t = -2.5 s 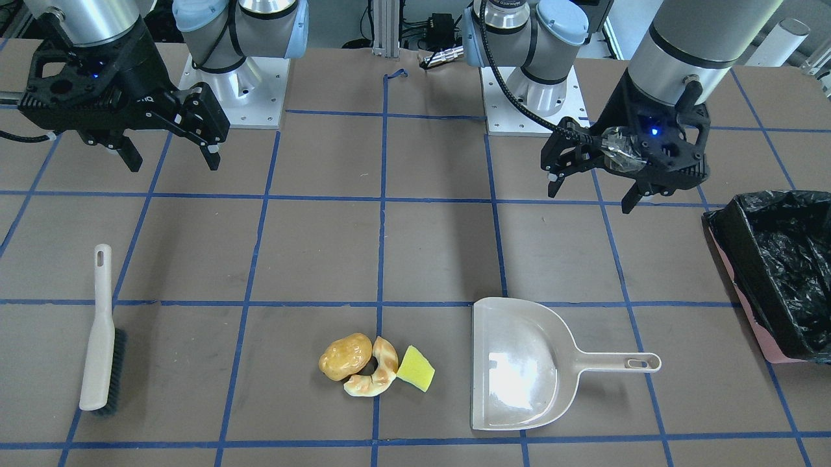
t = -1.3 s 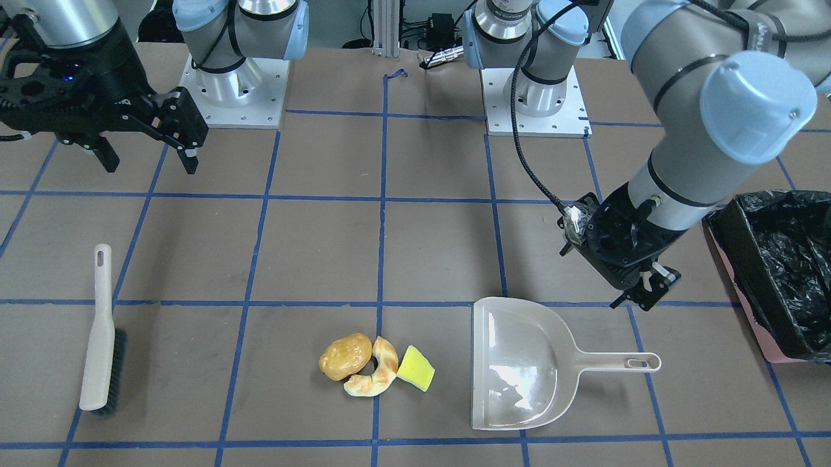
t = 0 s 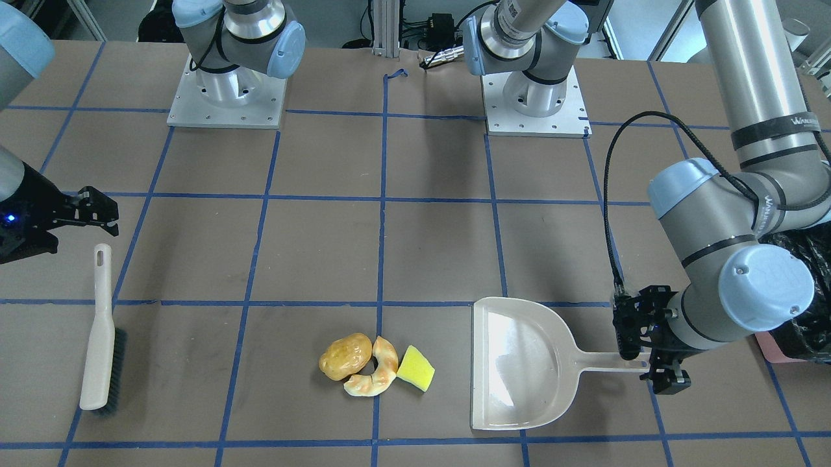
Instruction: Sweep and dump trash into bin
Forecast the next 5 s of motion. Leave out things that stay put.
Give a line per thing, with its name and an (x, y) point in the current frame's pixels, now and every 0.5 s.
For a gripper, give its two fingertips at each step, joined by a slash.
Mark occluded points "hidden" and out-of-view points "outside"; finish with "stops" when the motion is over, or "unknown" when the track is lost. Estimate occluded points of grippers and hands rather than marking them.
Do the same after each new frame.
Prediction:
white hand brush: (100, 341) (100, 341) (100, 341) (98, 342) (95, 342) (153, 335) (226, 325) (298, 326) (333, 330) (361, 336) (405, 346)
brown potato: (345, 355) (345, 355) (345, 355) (345, 355) (345, 355) (345, 355) (345, 355) (347, 355) (361, 354) (388, 354) (432, 359)
curved croissant: (375, 371) (375, 371) (375, 371) (375, 371) (375, 371) (375, 371) (375, 371) (375, 371) (387, 374) (408, 379) (441, 388)
yellow sponge piece: (415, 368) (415, 368) (415, 368) (415, 368) (415, 368) (415, 368) (415, 368) (415, 368) (426, 368) (448, 371) (485, 383)
robot's left gripper: (645, 375)/(635, 321) (627, 386)/(619, 333) (623, 383)/(615, 331) (620, 378)/(612, 335) (618, 367)/(614, 347) (618, 368)/(614, 350) stops
robot's right gripper: (113, 231)/(55, 247) (117, 254)/(64, 270) (127, 259)/(81, 273) (119, 263)/(100, 268) (114, 263)/(99, 265) (168, 248)/(152, 247) (257, 244)/(242, 242) (335, 246)/(321, 242) (356, 253)/(343, 250) (385, 258)/(372, 254) (420, 270)/(407, 267)

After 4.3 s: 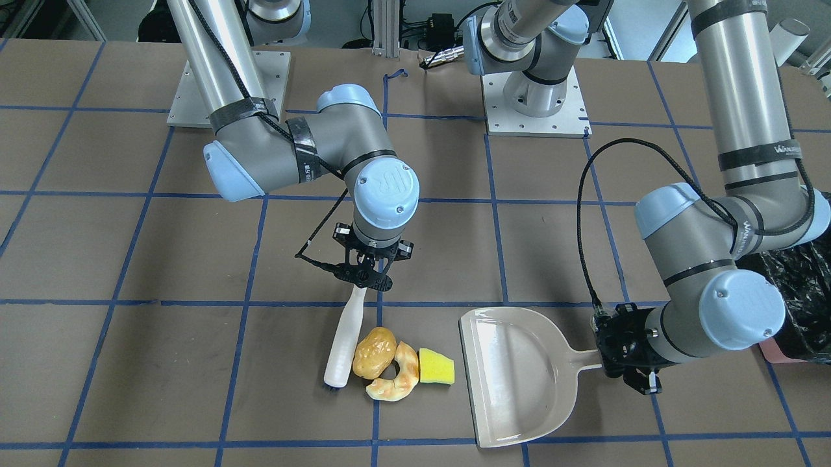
white hand brush: (347, 332) (391, 343) (436, 351) (482, 353) (497, 346) (495, 333) (377, 325) (260, 320) (157, 325) (88, 332) (91, 340)
white dustpan: (528, 374) (528, 374) (528, 374) (528, 374) (528, 374) (528, 374) (547, 377) (585, 365) (670, 314) (746, 262) (796, 215)
brown potato: (374, 353) (418, 357) (464, 359) (512, 355) (534, 355) (540, 358) (559, 360) (596, 349) (680, 302) (756, 254) (802, 215)
curved croissant: (397, 376) (431, 385) (461, 396) (484, 411) (492, 416) (492, 416) (514, 422) (555, 411) (640, 358) (713, 301) (760, 245)
yellow sponge piece: (436, 367) (473, 379) (506, 389) (529, 393) (538, 395) (538, 396) (558, 399) (596, 387) (680, 340) (755, 290) (797, 246)
robot's left gripper: (612, 366)/(607, 348) (613, 366)/(607, 348) (612, 367)/(607, 348) (612, 366)/(607, 348) (610, 366)/(605, 347) (611, 366)/(606, 347) (617, 368)/(611, 350) (668, 362)/(661, 343) (764, 323)/(757, 304) outside outside
robot's right gripper: (376, 255)/(363, 251) (405, 265)/(392, 262) (451, 280)/(438, 278) (493, 279)/(479, 277) (518, 271)/(504, 270) (501, 252)/(487, 251) (426, 235)/(409, 233) (272, 206)/(254, 204) (148, 217)/(130, 217) (110, 251)/(94, 251) (118, 263)/(102, 263)

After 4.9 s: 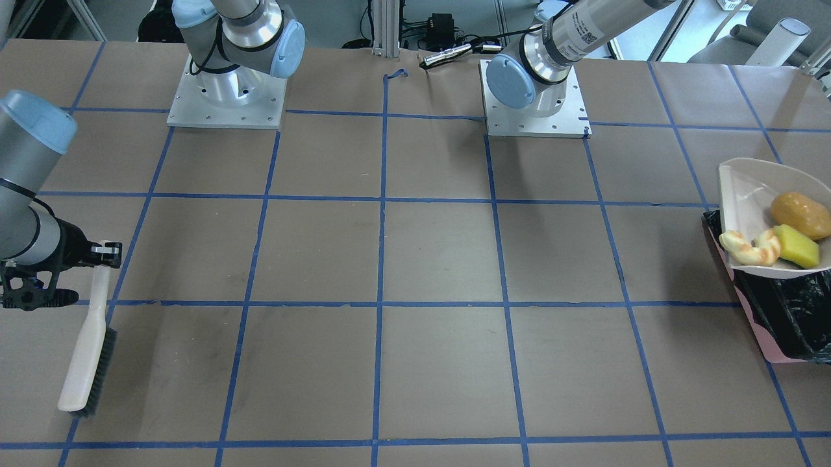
white dustpan: (789, 217) (822, 211) (826, 222) (826, 236) (826, 250) (824, 256) stops
brown potato: (802, 215) hidden hidden hidden hidden hidden (756, 231) stops
curved croissant: (752, 248) (795, 233) (804, 236) (809, 241) (813, 247) (796, 252) (779, 257) (771, 259) stops
yellow sponge piece: (797, 246) hidden hidden hidden hidden hidden hidden hidden hidden hidden (828, 238)
robot's right gripper: (116, 262)/(100, 262) (119, 263)/(104, 263) (120, 262)/(104, 262) (122, 264)/(101, 264) (117, 262)/(86, 261) (74, 210)/(19, 208) (52, 151)/outside (143, 144)/(70, 136) (204, 125)/(132, 119) (209, 128)/(138, 125) (196, 151)/(125, 142)

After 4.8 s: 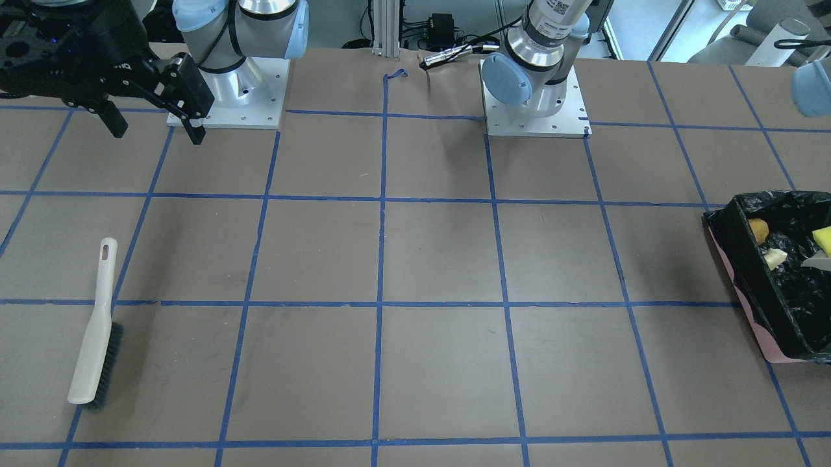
white dustpan: (823, 262) (824, 259) (825, 256) (826, 254) (826, 253) (826, 251) (826, 250) (825, 249) (813, 237) (801, 225) (754, 231)
yellow sponge piece: (827, 240) (828, 236) (829, 233) (828, 230) (820, 234) (811, 238) (803, 242) (795, 248) hidden hidden hidden
robot's right gripper: (198, 140)/(126, 133) (202, 155)/(135, 147) (206, 159)/(139, 150) (220, 169)/(152, 160) (221, 170)/(151, 163) (222, 167)/(153, 160) stops

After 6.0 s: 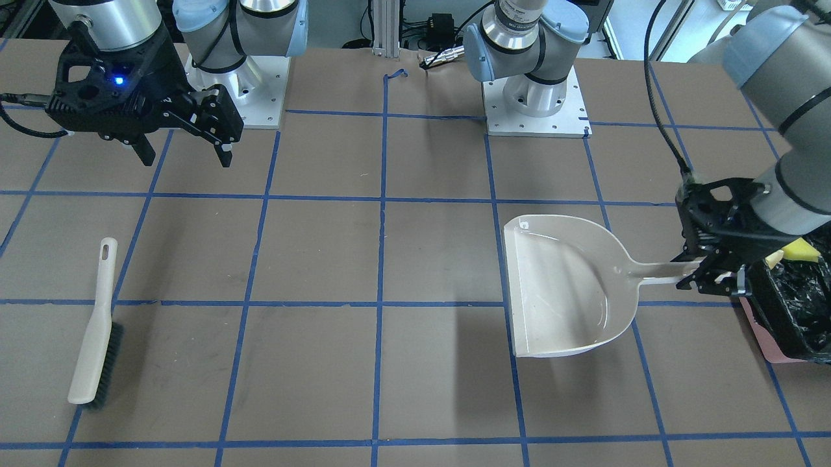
white dustpan: (579, 283) (559, 309) (539, 334) (529, 349) (531, 352) stops
robot's left gripper: (680, 287)/(674, 267) (643, 330)/(639, 311) (619, 352)/(616, 333) (616, 355)/(612, 337) (615, 360)/(613, 341) (614, 361)/(611, 343) (612, 365)/(609, 346) (620, 379)/(612, 336) (617, 347)/(603, 300) (598, 261)/(570, 214) (606, 166)/(559, 127)

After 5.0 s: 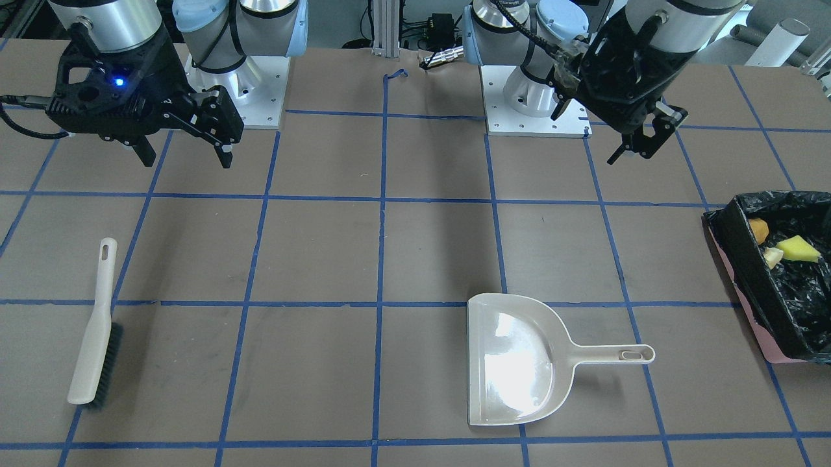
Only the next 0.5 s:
robot's left gripper: (607, 161)/(558, 123) (611, 121)/(546, 106)

